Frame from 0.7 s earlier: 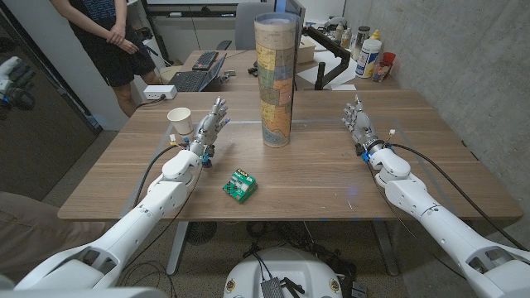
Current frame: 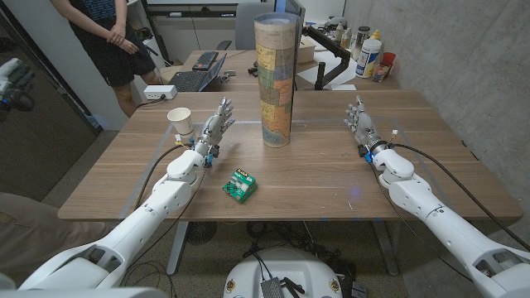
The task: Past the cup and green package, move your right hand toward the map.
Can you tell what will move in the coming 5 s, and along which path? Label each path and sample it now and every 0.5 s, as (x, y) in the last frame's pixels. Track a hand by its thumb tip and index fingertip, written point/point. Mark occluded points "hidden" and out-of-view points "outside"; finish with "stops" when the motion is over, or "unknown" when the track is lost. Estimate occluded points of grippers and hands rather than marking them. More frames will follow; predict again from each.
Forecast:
left robot hand: (224, 98)/(230, 102) (222, 99)/(227, 102) (220, 100)/(224, 102) (219, 99)/(223, 102) (217, 99)/(222, 101) (216, 99)/(220, 101) (214, 99)/(219, 102) (212, 98)/(217, 101) (211, 96)/(216, 99) stops
right robot hand: (359, 96)/(349, 105) (357, 96)/(349, 105) (356, 95)/(349, 103) (354, 94)/(348, 102) (351, 93)/(346, 101) (347, 92)/(342, 98) (342, 90)/(338, 96) (339, 89)/(335, 94) (337, 87)/(333, 93) (335, 87)/(331, 92) (332, 87)/(329, 92)

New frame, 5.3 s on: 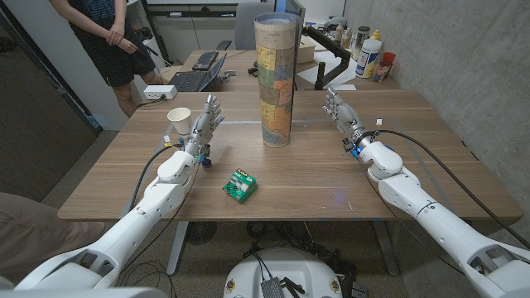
right robot hand: (330, 88)/(327, 94) (325, 91)/(321, 93) (320, 91)/(316, 93) (316, 90)/(312, 93) (314, 91)/(310, 92) (312, 91)/(307, 92) (309, 90)/(304, 91) (306, 89)/(301, 90) (303, 88)/(298, 90) (301, 87)/(297, 90) (299, 85)/(295, 90)

